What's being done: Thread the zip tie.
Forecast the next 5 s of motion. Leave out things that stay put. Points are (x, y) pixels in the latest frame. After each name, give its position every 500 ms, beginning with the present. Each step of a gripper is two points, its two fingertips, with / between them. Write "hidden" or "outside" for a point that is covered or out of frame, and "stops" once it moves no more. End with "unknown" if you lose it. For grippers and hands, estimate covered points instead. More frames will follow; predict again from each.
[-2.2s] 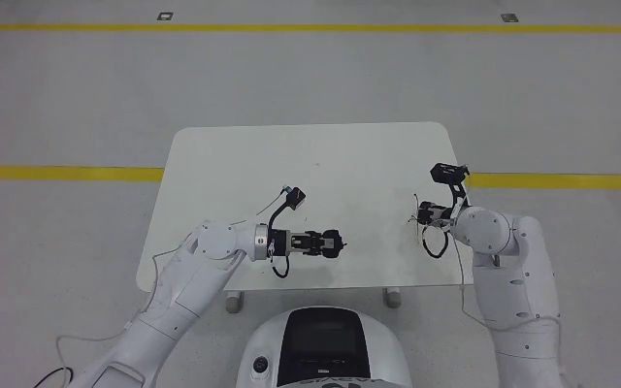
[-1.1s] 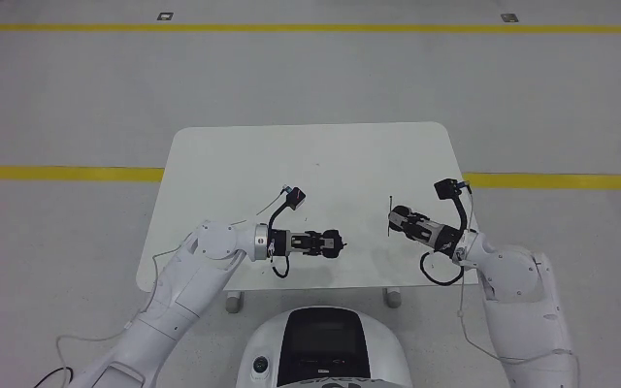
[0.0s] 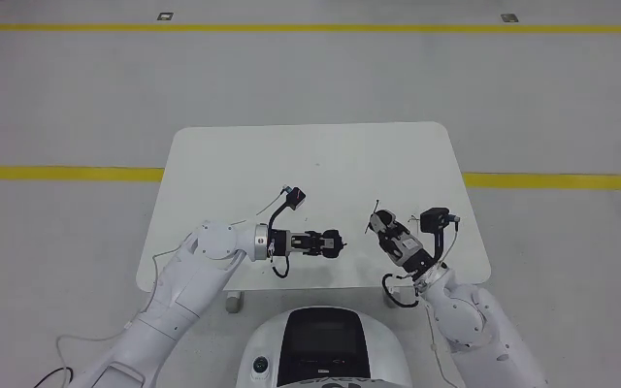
black zip tie: (372, 216) (363, 217) (355, 221) (355, 221) (361, 225) (368, 224) (376, 222) (370, 219) (365, 215) (359, 215) (356, 216)
black zip tie: (339, 243) (339, 243) (339, 243) (339, 243) (339, 243) (338, 237) (338, 230) stops
robot's left gripper: (342, 244)/(342, 243) (342, 244)/(342, 243) (342, 244)/(342, 243) (342, 244)/(342, 243) (342, 244)/(342, 243) (341, 234)/(341, 234) stops
robot's right gripper: (370, 214)/(370, 214) (361, 214)/(361, 214) (353, 219)/(354, 218) (353, 219)/(354, 218) (358, 223)/(358, 223) (367, 224)/(367, 223) (374, 219)/(374, 219) (374, 220)/(374, 219) (364, 213)/(364, 212) (358, 212)/(358, 212) (355, 212)/(356, 212)

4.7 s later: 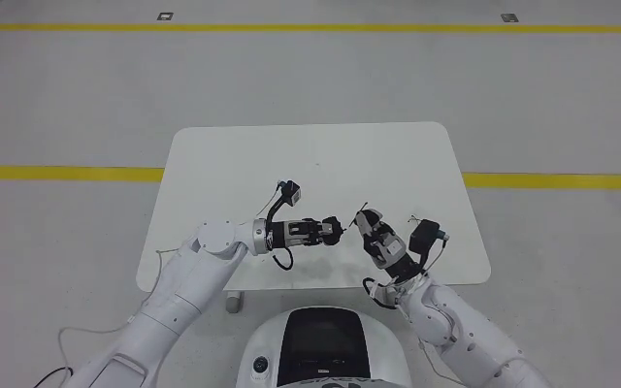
black zip tie: (357, 215) (355, 216) (354, 217) (354, 217) (353, 219) (350, 222) (347, 225) (347, 226) (345, 227) (349, 225) (352, 223)
robot's right gripper: (356, 212)/(357, 211) (354, 213)/(355, 213) (353, 214)/(353, 214) (353, 215)/(354, 215) (354, 215)/(354, 214) (350, 217)/(350, 216) (349, 217)/(349, 217) (347, 219)/(348, 218) (345, 220)/(346, 220) (345, 220)/(346, 219) (339, 236)/(369, 209)

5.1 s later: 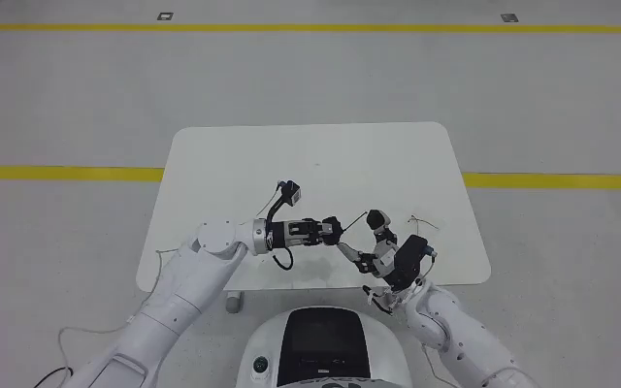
black zip tie: (352, 223) (352, 224) (352, 224) (352, 224) (352, 224) (352, 224) (354, 222) (353, 206) (358, 205) (363, 206) (368, 205)
black zip tie: (338, 230) (338, 230) (338, 230) (338, 230) (338, 230) (338, 230) (338, 228) (339, 221) (346, 222) (352, 224) (356, 224)
robot's left gripper: (341, 229)/(341, 229) (341, 229)/(341, 229) (341, 229)/(341, 229) (341, 229)/(341, 229) (341, 229)/(341, 229) (341, 229)/(341, 229) (341, 229)/(341, 229) (342, 217)/(342, 217) (347, 220)/(347, 220) (355, 222)/(355, 222) (360, 222)/(360, 222)
robot's right gripper: (336, 246)/(372, 211) (335, 253)/(375, 211) (349, 267)/(395, 219) (349, 267)/(395, 218) (360, 273)/(404, 222) (362, 277)/(405, 226) (362, 276)/(405, 226) (362, 276)/(405, 226) (360, 276)/(405, 225) (354, 262)/(406, 216) (355, 251)/(412, 210)

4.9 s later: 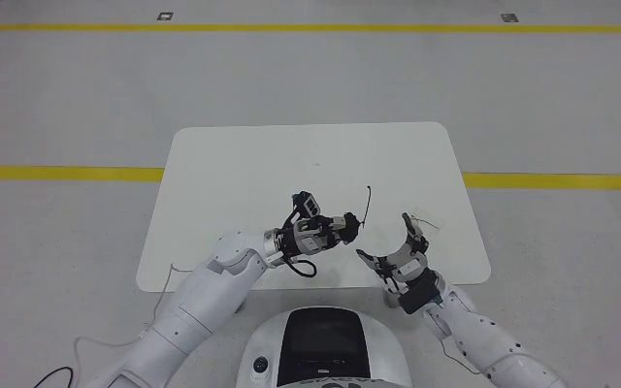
robot's right gripper: (354, 254)/(409, 212) (345, 251)/(399, 211) (348, 243)/(395, 211) (359, 228)/(375, 217) (360, 227)/(372, 220) (359, 225)/(369, 219) (358, 223)/(368, 217) (359, 223)/(367, 217) (364, 221)/(364, 220) stops

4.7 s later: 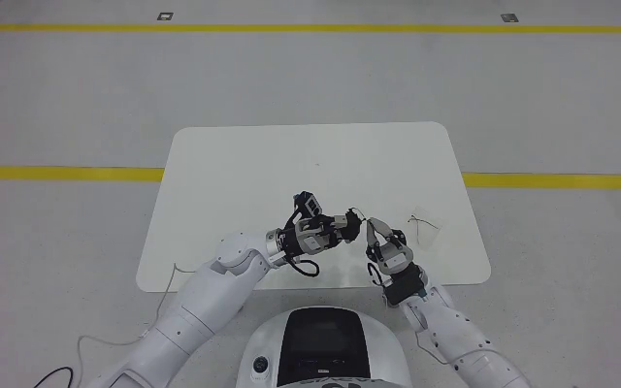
black zip tie: (360, 213) (361, 215) (362, 216) (365, 217) (368, 219) (371, 219) (373, 218) (375, 218) (377, 218) (374, 224) (367, 235)
robot's right gripper: (367, 220)/(368, 219) (369, 218)/(370, 217) (372, 217)/(373, 216) (376, 217)/(377, 217) (379, 217)/(380, 217) (383, 217)/(384, 216) (384, 216)/(384, 215) (386, 215)/(386, 215) (389, 215)/(389, 214) (389, 215)/(390, 214) (395, 213)/(396, 213)

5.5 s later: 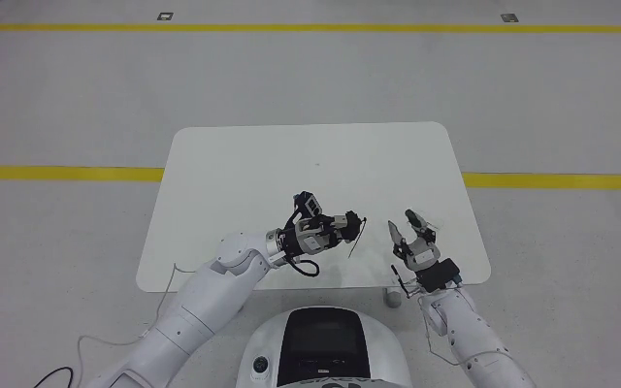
black zip tie: (358, 238) (357, 238) (357, 238) (356, 238) (356, 238) (356, 238) (356, 238) (356, 238) (356, 238) (356, 238) (346, 232)
robot's left gripper: (360, 221)/(360, 220) (360, 221)/(360, 220) (360, 221)/(360, 220) (360, 221)/(360, 220) (360, 221)/(360, 220) (360, 221)/(360, 220) (360, 221)/(360, 220) (360, 221)/(360, 220) (360, 221)/(360, 220) (360, 221)/(360, 220) (342, 211)/(342, 210)
robot's right gripper: (389, 221)/(410, 209) (385, 233)/(430, 202) (385, 222)/(415, 204) (384, 214)/(411, 200) (377, 207)/(398, 201) (368, 215)/(384, 213) (378, 207)/(390, 210) (398, 199)/(401, 208) (405, 198)/(405, 208) stops

